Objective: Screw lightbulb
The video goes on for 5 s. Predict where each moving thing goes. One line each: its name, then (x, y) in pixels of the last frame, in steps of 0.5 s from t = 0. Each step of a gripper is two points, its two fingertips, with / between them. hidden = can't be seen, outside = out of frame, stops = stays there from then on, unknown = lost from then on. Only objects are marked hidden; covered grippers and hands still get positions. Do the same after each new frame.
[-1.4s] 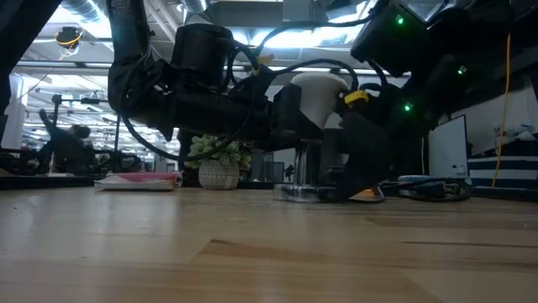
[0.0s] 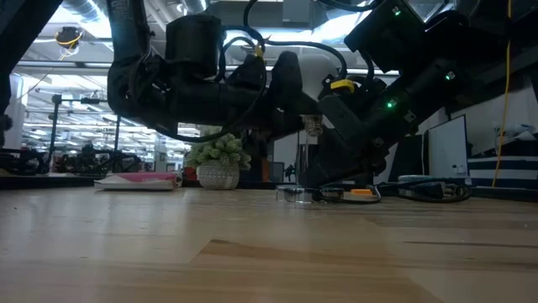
white light bulb: (312, 88) (295, 88) (275, 97) (254, 140) (249, 161) (240, 168) (225, 168) (199, 168) (172, 167) (144, 166) (130, 165)
robot's left gripper: (314, 115)/(323, 104) (307, 84)/(316, 74) (264, 122)/(274, 116) (235, 155)/(247, 152) (231, 181)/(243, 179) (223, 182)/(242, 179) (196, 128)/(207, 119) (176, 59)/(175, 58) (167, 11)/(167, 11) (167, 11)/(167, 11) (140, 25)/(140, 24)
robot's right gripper: (302, 173)/(308, 176) (314, 160)/(319, 163) (327, 145)/(331, 149) (327, 145)/(331, 148) (327, 145)/(331, 148) (327, 145)/(331, 148) (356, 132)/(357, 135) (405, 51)/(402, 58) (411, 7)/(408, 16) outside/(417, 0) (435, 12)/(434, 13)

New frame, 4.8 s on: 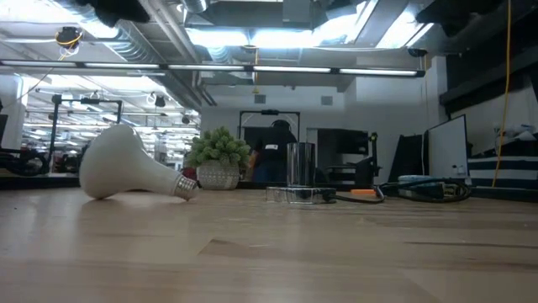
white light bulb: (131, 166) (128, 163) (176, 161) (248, 162) (287, 166) (300, 169) (303, 172) stops
robot's left gripper: (152, 18)/(152, 18) (144, 56)/(144, 56) (144, 94)/(143, 93) (140, 109)/(139, 109) (134, 125)/(134, 125) (137, 104)/(136, 104) (138, 65)/(138, 64) (145, 69)/(145, 69) stops
robot's right gripper: outside/(418, 1) (434, 37)/(433, 38) (433, 95)/(432, 97) (438, 130)/(437, 130) (438, 131)/(437, 132) (435, 73)/(434, 74) (439, 47)/(438, 49) (425, 60)/(424, 61) (417, 69)/(417, 71) stops

